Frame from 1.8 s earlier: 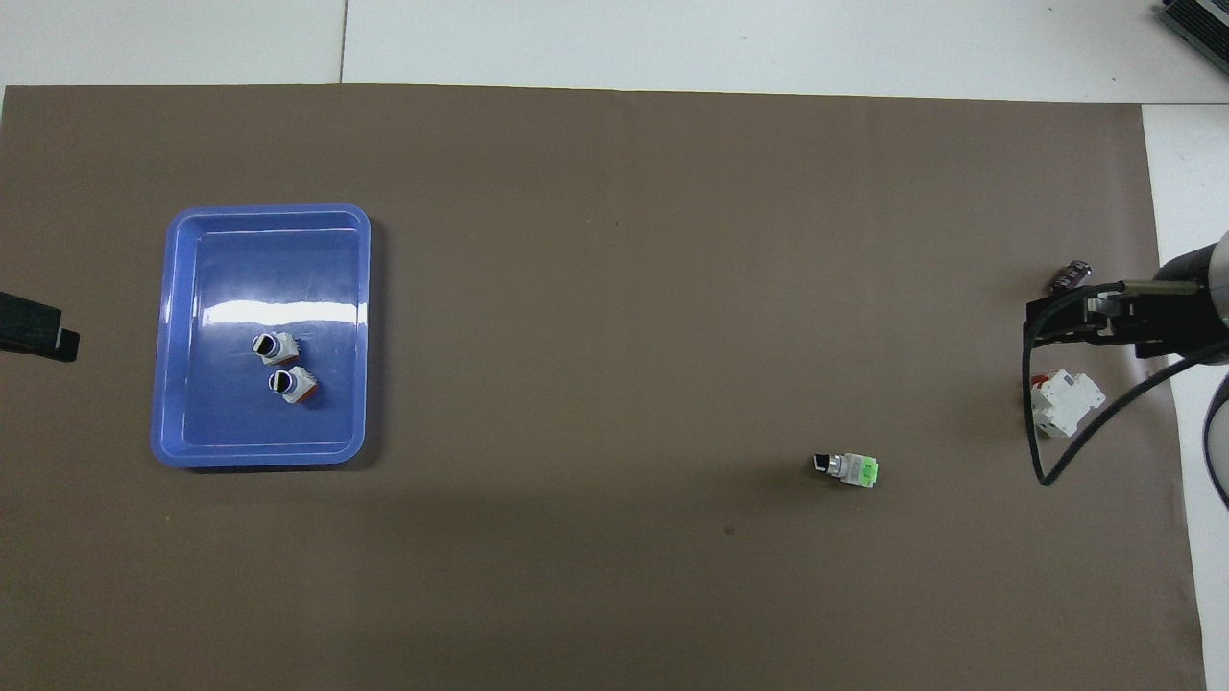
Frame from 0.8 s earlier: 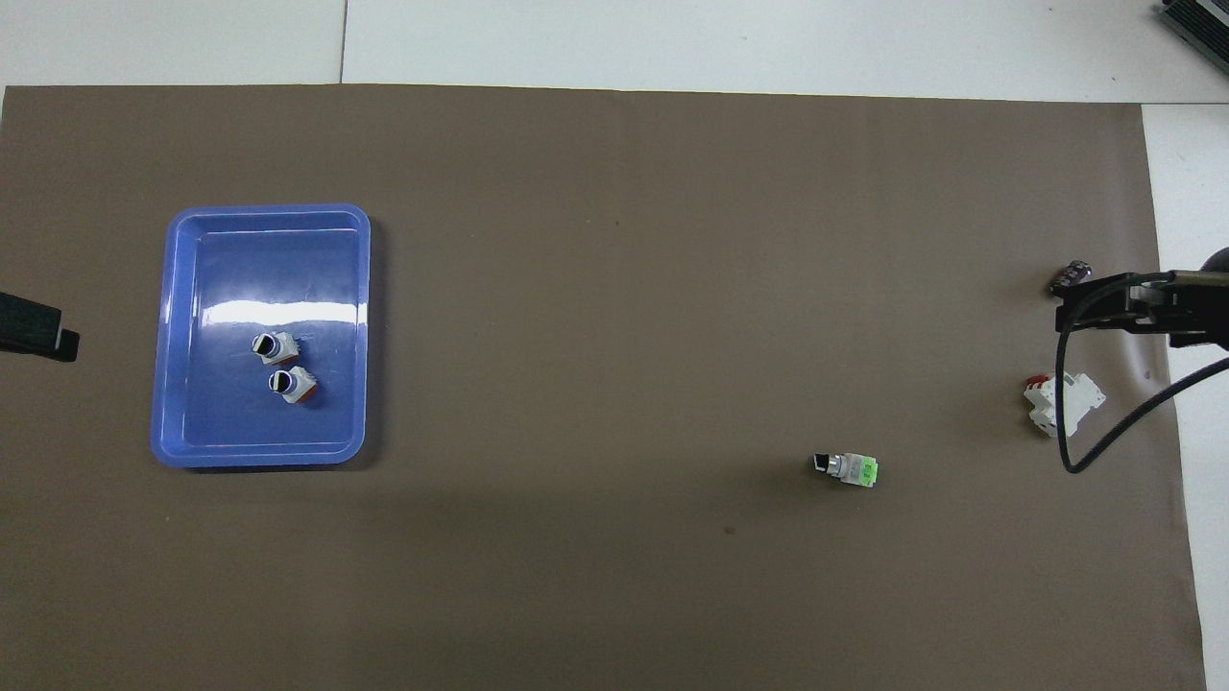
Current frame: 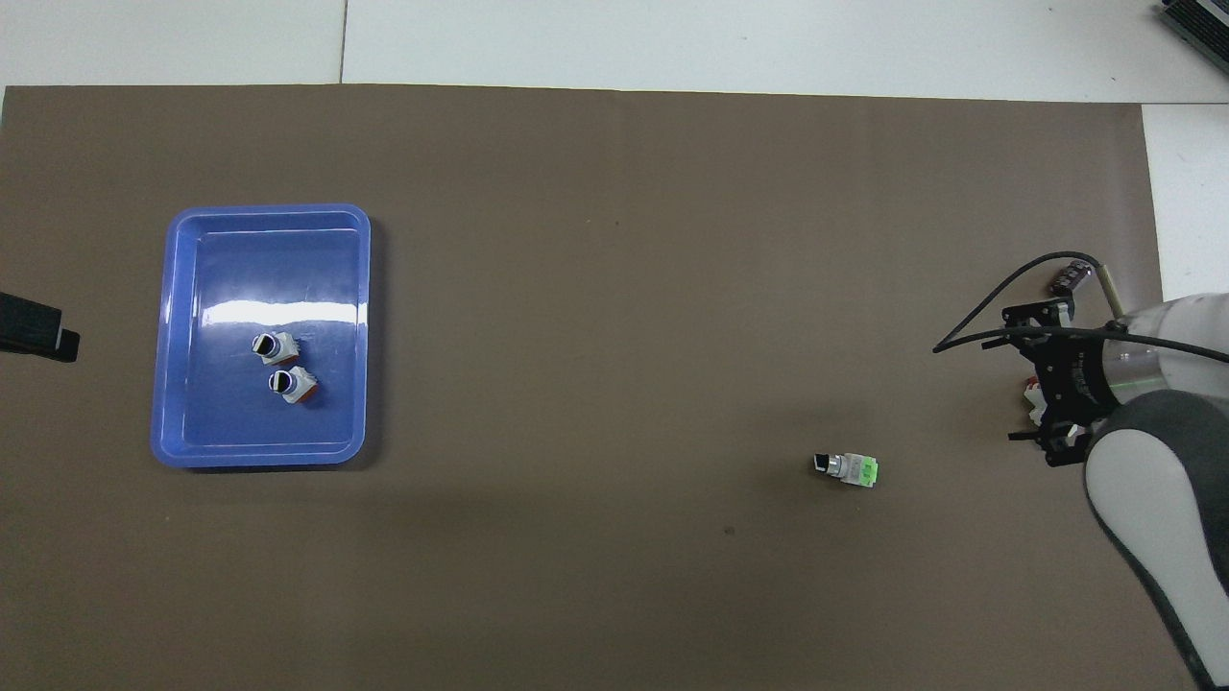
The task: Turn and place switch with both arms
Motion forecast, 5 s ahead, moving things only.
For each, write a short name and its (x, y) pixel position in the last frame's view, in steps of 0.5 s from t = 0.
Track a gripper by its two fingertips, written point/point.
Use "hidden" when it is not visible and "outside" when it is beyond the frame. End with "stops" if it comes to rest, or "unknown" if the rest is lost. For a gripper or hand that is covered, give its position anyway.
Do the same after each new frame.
white and green rotary switch: (847, 468) (847, 468) (847, 468) (847, 468) (846, 469) (836, 477) (820, 473) (754, 445) (674, 420) (538, 432) (537, 433)
robot's left gripper: (60, 346)/outside (60, 346)/outside (60, 346)/outside (60, 346)/outside (61, 348)/outside (62, 349)/outside (76, 340)/outside (190, 343)/(97, 346) (391, 358)/(312, 393) (479, 372)/(421, 424) (489, 395)/(441, 441)
robot's right gripper: (993, 435)/(976, 351) (911, 476)/(907, 400) (887, 502)/(886, 431) (870, 514)/(871, 445) (869, 512)/(870, 452) (863, 490)/(863, 459) (839, 473)/(829, 440) (766, 442)/(755, 402) (621, 440)/(611, 394) (564, 453)/(554, 407) (561, 457)/(550, 411)

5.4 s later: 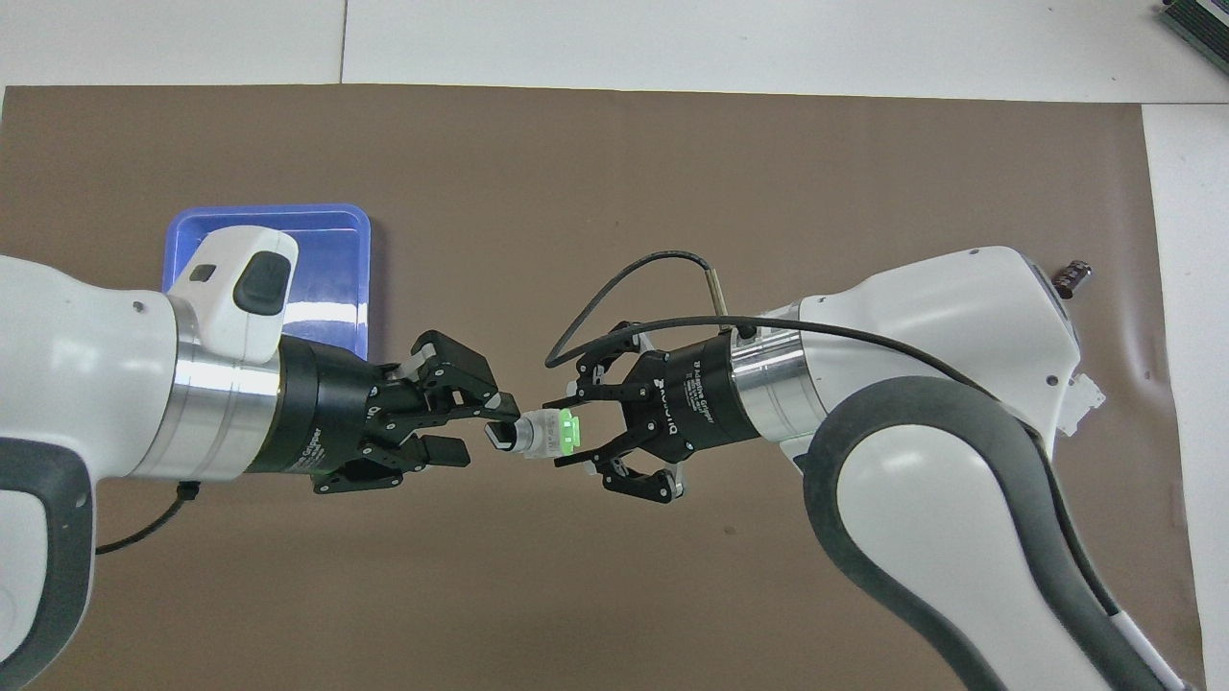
white and green rotary switch: (536, 434) (538, 434) (538, 434) (538, 434) (538, 433) (541, 423) (543, 403) (537, 403) (534, 401) (534, 401) (482, 366)
robot's left gripper: (507, 415)/(466, 453) (508, 432)/(485, 454) (505, 428)/(487, 447) (499, 429)/(492, 437) (499, 428)/(493, 438) (503, 409)/(502, 421) (500, 394)/(503, 405) (491, 395)/(496, 404) (489, 395)/(495, 404) (489, 395)/(494, 403) (441, 361)/(447, 369)
robot's right gripper: (561, 457)/(550, 411) (561, 457)/(550, 411) (561, 457)/(550, 411) (561, 456)/(551, 410) (561, 456)/(550, 410) (564, 441)/(555, 395) (563, 427)/(554, 381) (555, 427)/(547, 381) (554, 426)/(546, 381) (554, 426)/(546, 381) (587, 480)/(558, 378)

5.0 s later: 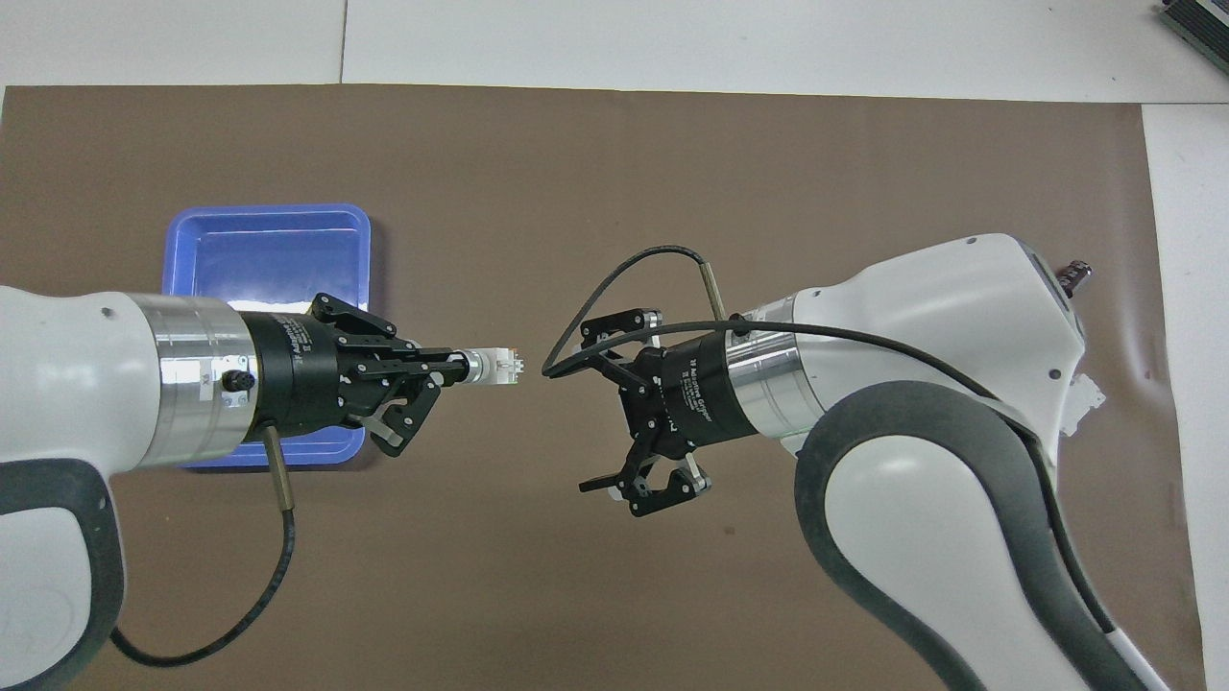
white and green rotary switch: (484, 367) (434, 352) (384, 342) (334, 332) (282, 320) (231, 302) (213, 268) (248, 294) (260, 307) stops
robot's left gripper: (442, 362)/(448, 370) (394, 346)/(399, 355) (364, 341)/(365, 352) (284, 323)/(280, 332) (220, 327)/(212, 331) (204, 288)/(195, 287) (197, 266)/(189, 263) (228, 287)/(222, 283) (252, 311)/(243, 305) (251, 303)/(192, 269) (203, 317)/(120, 285)
robot's right gripper: (585, 479)/(557, 378) (687, 466)/(636, 378) (854, 386)/(778, 332) (1059, 310)/(959, 284) outside/(1125, 302) (1221, 327)/(1106, 312) (1219, 343)/(1101, 332) (1207, 341)/(1090, 332) (1206, 336)/(1089, 327) (1225, 334)/(1108, 322) outside/(1112, 323)

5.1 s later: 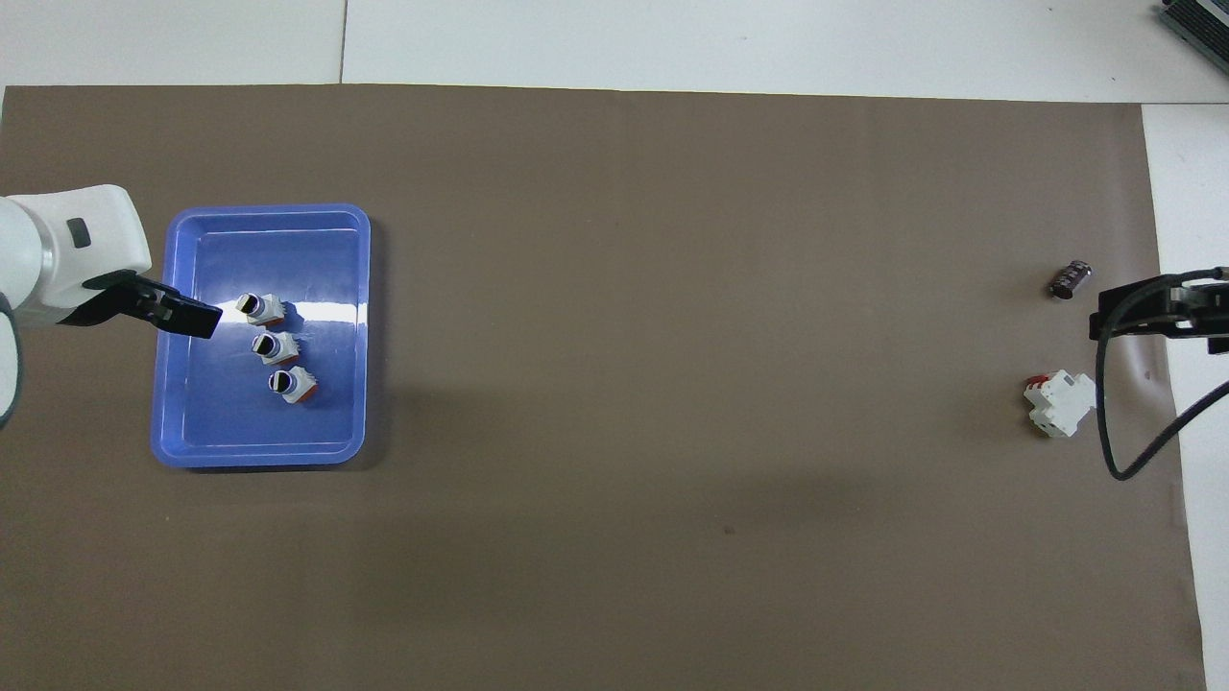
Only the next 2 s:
robot's left gripper: (187, 318)/(99, 291) (133, 304)/(31, 276) (84, 324)/outside (90, 350)/outside (92, 356)/outside

